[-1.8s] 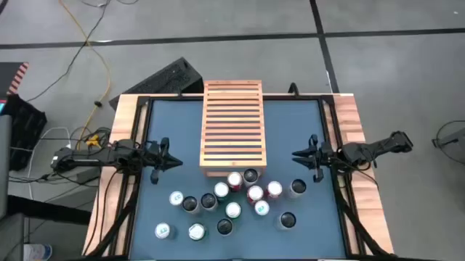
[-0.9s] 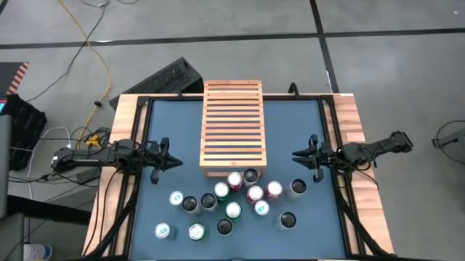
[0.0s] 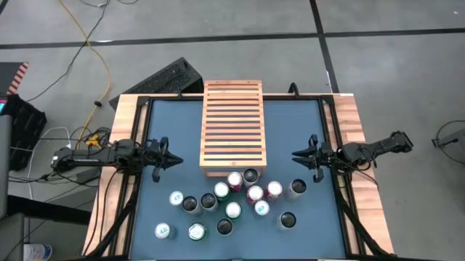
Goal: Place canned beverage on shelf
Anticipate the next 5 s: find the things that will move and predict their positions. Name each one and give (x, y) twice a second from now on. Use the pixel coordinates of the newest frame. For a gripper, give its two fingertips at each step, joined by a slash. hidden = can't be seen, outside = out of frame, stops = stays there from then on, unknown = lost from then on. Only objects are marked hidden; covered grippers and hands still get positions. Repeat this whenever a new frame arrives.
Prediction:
robot's left gripper: (184, 161)/(184, 161) (184, 151)/(184, 151) (182, 142)/(182, 142) (175, 135)/(175, 135) (147, 117)/(142, 121) (149, 102)/(144, 109) (163, 101)/(159, 108) (165, 100)/(163, 108) (170, 101)/(170, 107) (173, 105)/(173, 111) (177, 107)/(178, 115)
robot's right gripper: (292, 158)/(292, 154) (292, 158)/(292, 154) (292, 158)/(292, 154) (295, 151)/(294, 148) (314, 135)/(312, 133) (318, 124)/(316, 123) (333, 108)/(332, 105) (313, 139)/(316, 128) (305, 181)/(306, 166) (295, 184)/(298, 168) (299, 187)/(304, 170)

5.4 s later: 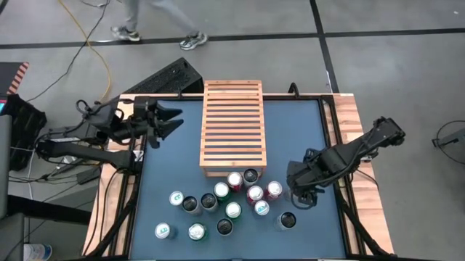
slim silver can with black top: (294, 190) (294, 190) (293, 191) (292, 191) (297, 178) (292, 133) (275, 97) (262, 92) (255, 107) (251, 130) (252, 142)
robot's left gripper: (184, 111)/(185, 120) (188, 112)/(189, 122) (188, 112)/(189, 121) (188, 112)/(189, 122) (188, 113)/(189, 123) (189, 115)/(189, 124) (189, 115)/(189, 124) (189, 116)/(190, 124) (192, 124)/(191, 133) (203, 127)/(201, 137) (212, 132)/(212, 144)
robot's right gripper: (303, 191)/(306, 170) (298, 192)/(302, 172) (296, 195)/(300, 176) (294, 191)/(297, 180) (302, 179)/(306, 168) (292, 132)/(296, 120) (275, 90)/(278, 78) (264, 88)/(266, 76) (259, 114)/(257, 102) (256, 134)/(253, 122) (259, 145)/(255, 133)

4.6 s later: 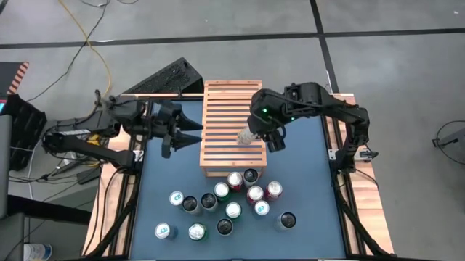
slim silver can with black top: (250, 135) (253, 144) (253, 144) (253, 144) (248, 145) (244, 145) (242, 146) (241, 145) (240, 144) stops
robot's left gripper: (206, 127)/(204, 138) (214, 133)/(213, 145) (214, 131)/(214, 143) (219, 133)/(219, 145) (219, 133)/(219, 145) (219, 133)/(219, 145) (220, 131)/(221, 144) (233, 127)/(234, 143) (236, 125)/(238, 143) (242, 129)/(244, 147) (244, 131)/(245, 146)
robot's right gripper: (256, 137)/(253, 124) (260, 146)/(256, 133) (260, 148)/(256, 134) (260, 146)/(256, 132) (258, 146)/(254, 132) (256, 147)/(253, 133) (256, 147)/(252, 132) (255, 145)/(251, 130) (253, 145)/(249, 129) (251, 144)/(247, 129) (248, 146)/(245, 130)

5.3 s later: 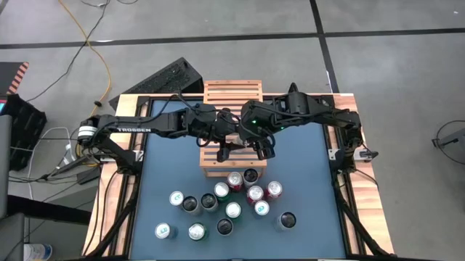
slim silver can with black top: (238, 141) (237, 139) (236, 127) (229, 97) (218, 74) (214, 70) (213, 70) (210, 73) stops
robot's left gripper: (245, 134)/(245, 146) (244, 131)/(246, 142) (239, 123)/(242, 134) (224, 87)/(227, 98) (214, 63)/(217, 71) (212, 63)/(214, 70) (209, 60)/(211, 66) (208, 67)/(210, 74) (208, 68)/(210, 75) (209, 69)/(211, 76) (210, 72)/(212, 79)
robot's right gripper: (248, 146)/(244, 130) (245, 144)/(241, 128) (245, 137)/(242, 121) (255, 116)/(255, 97) (248, 119)/(248, 100) (241, 121)/(242, 103) (238, 120)/(240, 102) stops

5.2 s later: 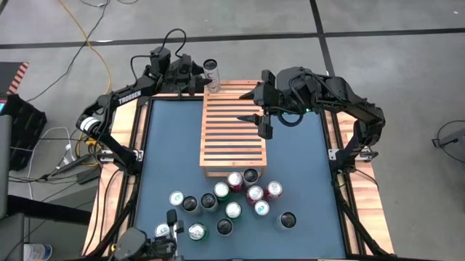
robot's left gripper: (210, 72)/(212, 81) (207, 71)/(210, 82) (194, 78)/(197, 88) (175, 91)/(175, 104) (166, 114)/(167, 126) (203, 146)/(201, 163) (212, 176)/(206, 195) (215, 188)/(208, 206) (216, 195)/(208, 212) stops
robot's right gripper: (239, 117)/(241, 99) (240, 118)/(242, 101) (246, 124)/(247, 107) (264, 152)/(263, 135) (267, 161)/(266, 144) (265, 159)/(264, 141) (269, 159)/(266, 142) stops

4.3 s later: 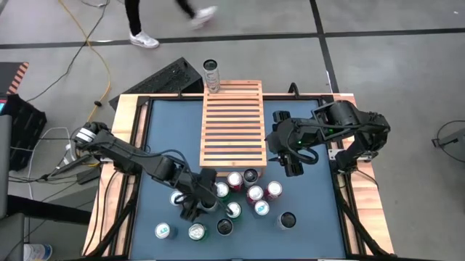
slim silver can with black top: (209, 203) (210, 203) (210, 202) (211, 202) (214, 201) (222, 188) (224, 138) (226, 104) (230, 96) (230, 86) (225, 91)
robot's left gripper: (216, 195)/(209, 212) (215, 192)/(206, 209) (214, 195)/(207, 209) (215, 194)/(210, 207) (218, 191)/(214, 204) (223, 171)/(222, 186) (224, 120)/(226, 134) (222, 82)/(225, 95) (229, 83)/(231, 95) (227, 71)/(230, 83) (224, 78)/(225, 88)
robot's right gripper: (270, 159)/(267, 142) (270, 159)/(267, 142) (270, 159)/(267, 142) (270, 159)/(267, 142) (277, 150)/(273, 133) (293, 131)/(291, 113) (294, 120)/(293, 102) (291, 105)/(293, 89) (289, 98)/(292, 82) (285, 97)/(288, 81) (281, 96)/(284, 81)

